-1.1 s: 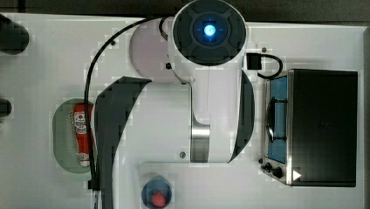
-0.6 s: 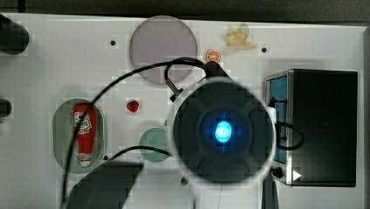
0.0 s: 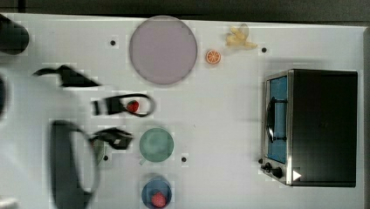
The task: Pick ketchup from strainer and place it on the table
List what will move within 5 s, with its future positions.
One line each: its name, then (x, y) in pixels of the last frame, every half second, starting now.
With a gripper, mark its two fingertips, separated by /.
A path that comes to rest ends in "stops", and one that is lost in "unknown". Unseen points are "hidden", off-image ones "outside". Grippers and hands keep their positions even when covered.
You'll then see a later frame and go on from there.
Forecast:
red ketchup bottle: (84, 133) (84, 133) (84, 133) (84, 133) (84, 133) (84, 133) (85, 133) (78, 124) (64, 108) hidden (235, 74)
gripper: (124, 135)/(92, 115) (81, 143)/(48, 132) (71, 142)/(39, 137) (84, 144)/(55, 143) (89, 139)/(63, 138) (93, 135)/(75, 133) (92, 133)/(75, 132) (79, 137)/(60, 132) (65, 115)/(42, 108) (147, 83)/(125, 77) (233, 84)/(214, 76)

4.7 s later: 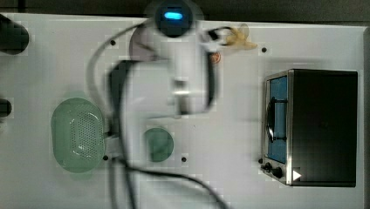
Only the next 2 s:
gripper: (192, 80)/(172, 73) (242, 90)/(224, 82) (210, 118)/(195, 112) (198, 116)/(179, 110) (213, 110)/(188, 102)

